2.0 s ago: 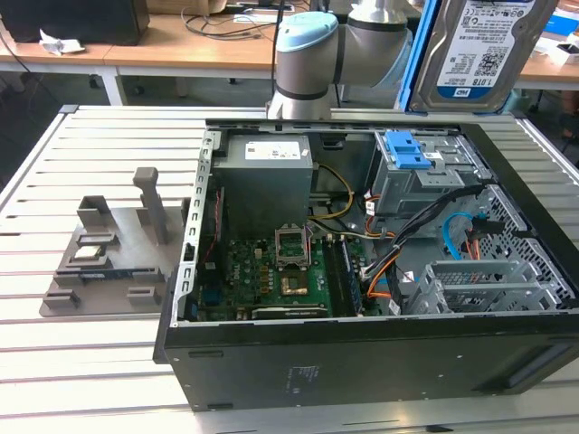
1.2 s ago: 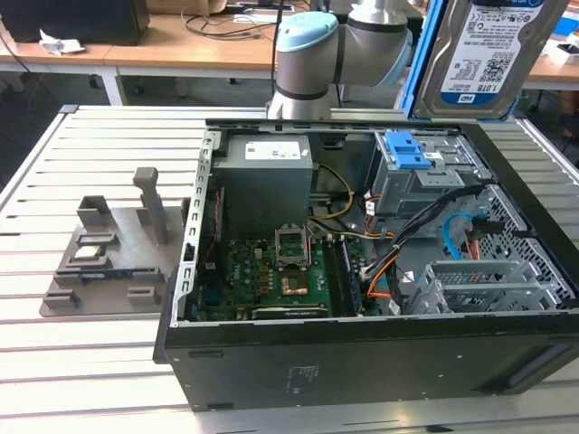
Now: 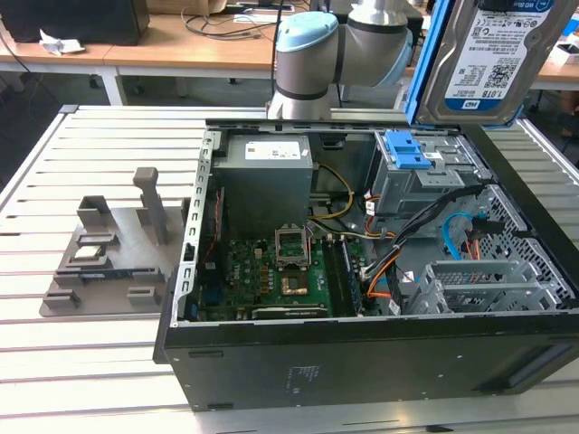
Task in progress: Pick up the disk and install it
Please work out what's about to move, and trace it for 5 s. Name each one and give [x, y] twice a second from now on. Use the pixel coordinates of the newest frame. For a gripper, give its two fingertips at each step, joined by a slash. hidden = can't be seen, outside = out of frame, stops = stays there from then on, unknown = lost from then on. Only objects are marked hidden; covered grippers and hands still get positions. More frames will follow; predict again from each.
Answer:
hard drive in blue caddy: [488, 48] [490, 50] [492, 53] [495, 55] [498, 59] [503, 63] [513, 75] [523, 86] [527, 101] [531, 115] [536, 130]
gripper: outside/[498, 5] outside/[502, 8] outside/[504, 10] [492, 1]/[508, 13] [495, 4]/[513, 16] [502, 8]/[520, 21] [510, 14]/[529, 28] [521, 24]/[542, 40] [527, 46]/[547, 63] [542, 73]/[562, 91] [539, 90]/[559, 108]

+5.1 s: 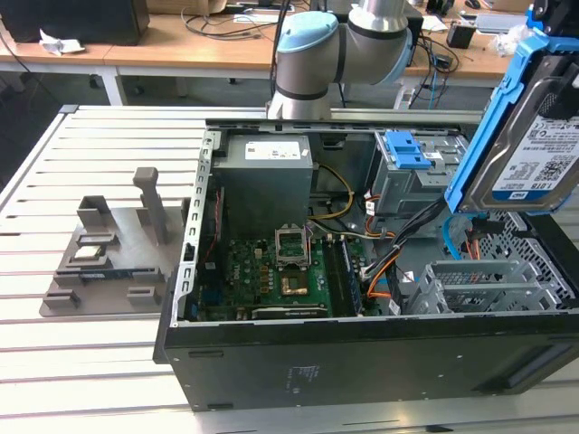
hard drive in blue caddy: [537, 133] [535, 142] [531, 152] [528, 158] [526, 164] [520, 174] [518, 186] [520, 200] [519, 205] [517, 209] [516, 212]
gripper: [539, 92]/[559, 111] [537, 103]/[556, 122] [533, 113]/[552, 133] [531, 120]/[549, 140] [528, 127]/[546, 147] [522, 138]/[539, 158] [518, 149]/[535, 169] [522, 164]/[539, 185] [520, 174]/[536, 195] stops

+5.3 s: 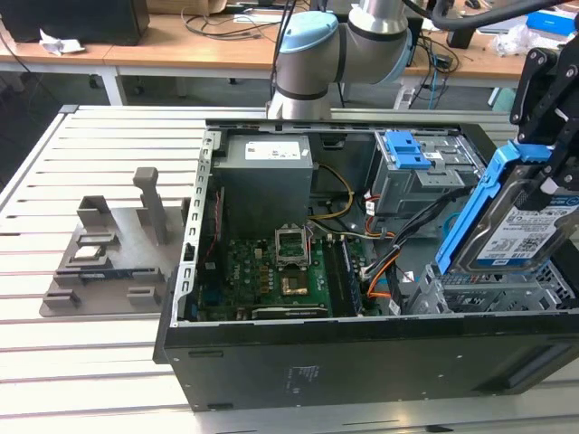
hard drive in blue caddy: [515, 213] [510, 221] [503, 231] [499, 238] [494, 246] [488, 258] [482, 271] [475, 283] [470, 293] stops
gripper: [517, 180]/[532, 202] [512, 189]/[526, 211] [503, 202]/[517, 223] [498, 209]/[511, 230] [494, 215]/[506, 237] [490, 220]/[502, 242] [489, 222]/[501, 243] [489, 222]/[501, 244] [488, 219]/[503, 246] [493, 231]/[496, 236] [507, 232]/[507, 232]

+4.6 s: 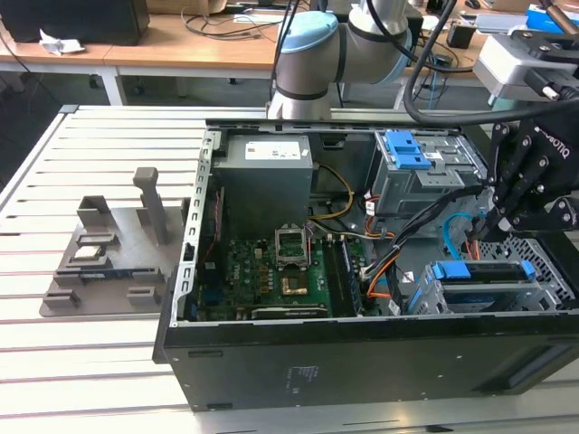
gripper: [494, 233]/[495, 234] [510, 231]/[510, 232] [501, 223]/[502, 223] [499, 213]/[499, 214] [500, 213]/[500, 214] [497, 210]/[502, 218] [495, 212]/[503, 225] [495, 221]/[503, 234] [495, 223]/[503, 236] [498, 227]/[501, 232] [498, 228]/[501, 232]

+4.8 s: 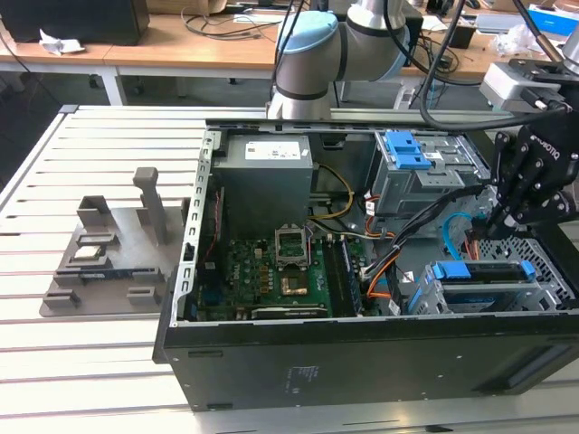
SATA power cable with black plug: [479, 239] [484, 243] [487, 247] [489, 250] stops
gripper: [498, 228]/[501, 232] [502, 235]/[505, 239] [509, 246]/[512, 251] [510, 250]/[513, 255] [508, 253]/[511, 258] [507, 256]/[510, 261] [505, 258]/[509, 264] [507, 251]/[514, 261] [520, 235]/[520, 236] [523, 230]/[524, 230] [523, 230]/[524, 230]

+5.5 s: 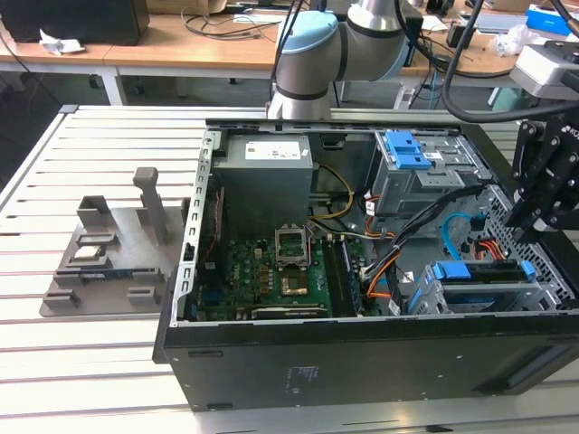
blue SATA data cable: [460, 231] [460, 231] [460, 231] [460, 233] [464, 239] [466, 242] stops
gripper: [519, 224]/[528, 236] [502, 215]/[511, 228] [483, 215]/[492, 228] [483, 229]/[486, 233] [488, 240]/[491, 245] [492, 249]/[495, 254] [492, 254]/[495, 259] [494, 254]/[497, 259] [492, 257]/[495, 261] [489, 254]/[497, 266] [496, 239]/[505, 253]

